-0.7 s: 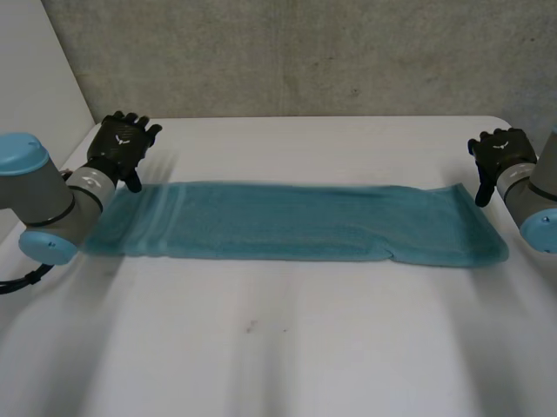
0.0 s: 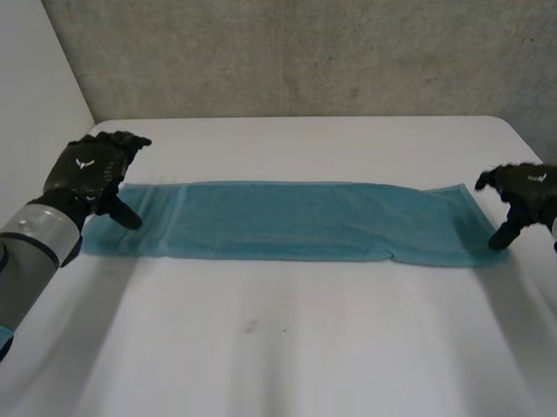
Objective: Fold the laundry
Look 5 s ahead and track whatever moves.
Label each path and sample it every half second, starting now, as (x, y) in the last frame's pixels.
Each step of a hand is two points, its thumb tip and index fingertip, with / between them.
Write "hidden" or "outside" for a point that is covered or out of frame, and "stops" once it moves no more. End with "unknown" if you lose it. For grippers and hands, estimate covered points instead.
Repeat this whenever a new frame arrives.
teal towel: (294, 223) (331, 230) (368, 236) (345, 238) (306, 238) (293, 234) (273, 229) (273, 231) (273, 233) (271, 235) (265, 236)
left hand: (138, 224)/(149, 142) (140, 233)/(152, 152) (143, 242)/(156, 161) (144, 245)/(158, 164) (169, 241)/(187, 160) (190, 231)/(208, 147) (180, 224)/(192, 141) (217, 230)/(232, 151) (254, 237)/(271, 162) (262, 249)/(278, 179) (228, 268)/(237, 205)
right hand: (493, 244)/(478, 187) outside outside outside (322, 240)/(302, 198) (353, 248)/(336, 208) (282, 216)/(257, 174) (307, 223)/(287, 174) (333, 231)/(317, 174) (333, 240)/(321, 181) (297, 253)/(285, 198)

